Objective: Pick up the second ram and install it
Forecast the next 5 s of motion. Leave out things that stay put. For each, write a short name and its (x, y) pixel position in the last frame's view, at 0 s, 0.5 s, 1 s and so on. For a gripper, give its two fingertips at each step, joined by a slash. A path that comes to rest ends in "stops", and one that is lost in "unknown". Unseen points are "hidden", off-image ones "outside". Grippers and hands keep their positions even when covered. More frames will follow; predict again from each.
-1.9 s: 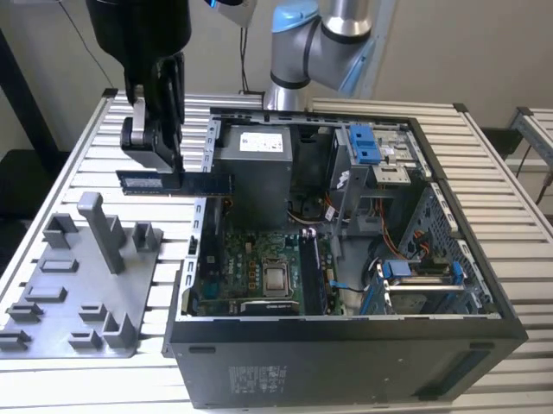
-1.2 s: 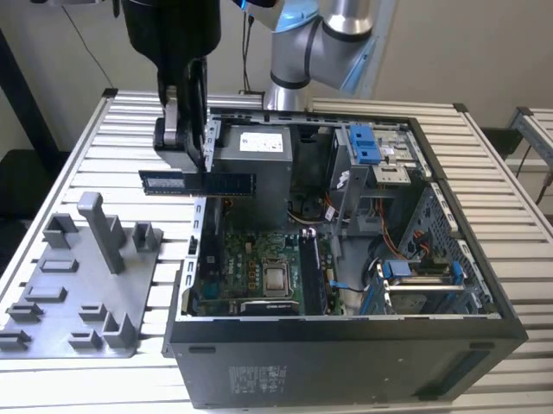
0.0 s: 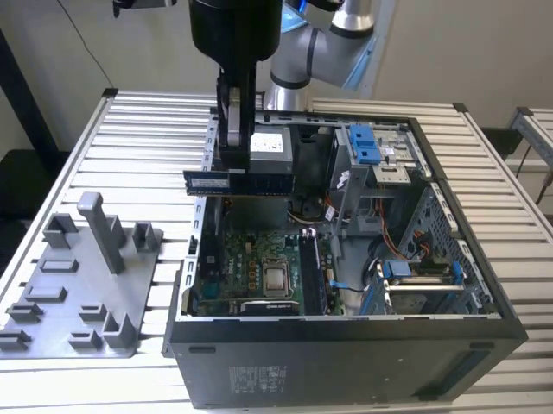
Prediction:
RAM stick with white label: (239, 184) (257, 184) (276, 184) (295, 184) (312, 184) (319, 184) (327, 184) (334, 184) (336, 184) (335, 179) (334, 172)
black robot gripper: (239, 187)/(239, 182) (257, 187)/(257, 182) (276, 187)/(276, 182) (295, 187)/(295, 182) (312, 187)/(312, 182) (319, 187)/(319, 182) (327, 188)/(326, 183) (334, 188)/(333, 183) (337, 187)/(336, 182) (336, 182)/(335, 177) (333, 175)/(332, 170)

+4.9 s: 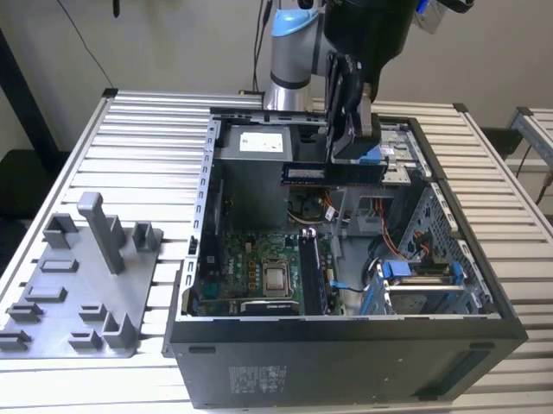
RAM stick with white label: (334, 173) (332, 164) (329, 155) (328, 146) (327, 140) stops
black robot gripper: (334, 177)/(333, 172) (331, 168)/(331, 162) (329, 159)/(329, 153) (327, 149)/(327, 144) (326, 144)/(326, 139) stops

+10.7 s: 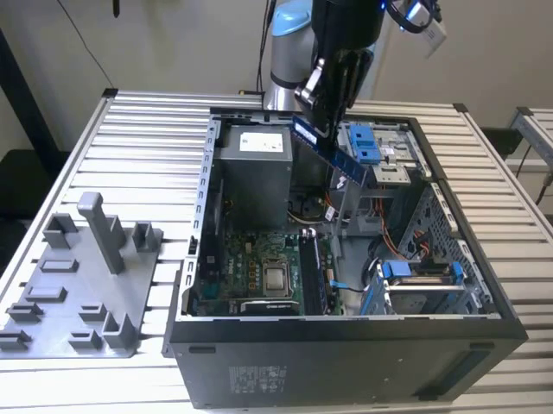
RAM stick with white label: (328, 151) (329, 153) (329, 155) (330, 156) (330, 158) (330, 160) (330, 162) (330, 163) stops
black robot gripper: (323, 151)/(327, 148) (324, 152)/(328, 150) (324, 153)/(328, 151) (325, 154)/(329, 152) (325, 156)/(329, 154) (325, 157)/(330, 155) (326, 158)/(331, 156) (326, 159)/(332, 157) stops

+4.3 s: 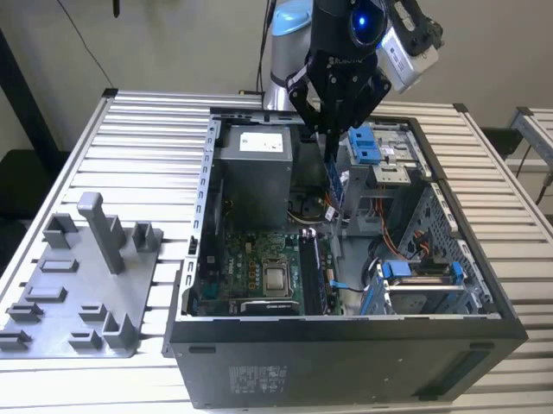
RAM stick with white label: (330, 165) (330, 166) (330, 167) (330, 167) (329, 171) (328, 175) (327, 179) (325, 186) (325, 191) (324, 197) (323, 201)
black robot gripper: (327, 160)/(333, 160) (327, 162)/(333, 161) (327, 162)/(333, 162) (327, 163)/(333, 163) (325, 166)/(332, 166) (324, 170)/(330, 170) (323, 173)/(329, 173) (322, 180)/(328, 180) (321, 185)/(327, 185) (321, 191)/(327, 191) (320, 195)/(326, 195)

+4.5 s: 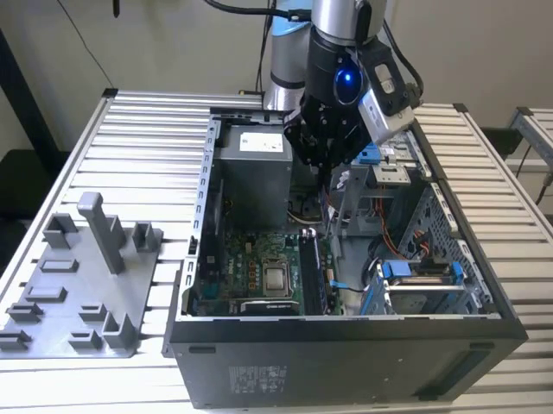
RAM stick with white label: (324, 197) (323, 201) (323, 206) (322, 210) (321, 214) (320, 218) (320, 223) (319, 228) (318, 232) stops
black robot gripper: (321, 191)/(327, 191) (320, 195)/(326, 195) (319, 199)/(325, 199) (318, 204)/(324, 204) (318, 208)/(324, 208) (317, 212)/(323, 212) (316, 216)/(323, 216) (316, 222)/(322, 222) (314, 226)/(321, 226) stops

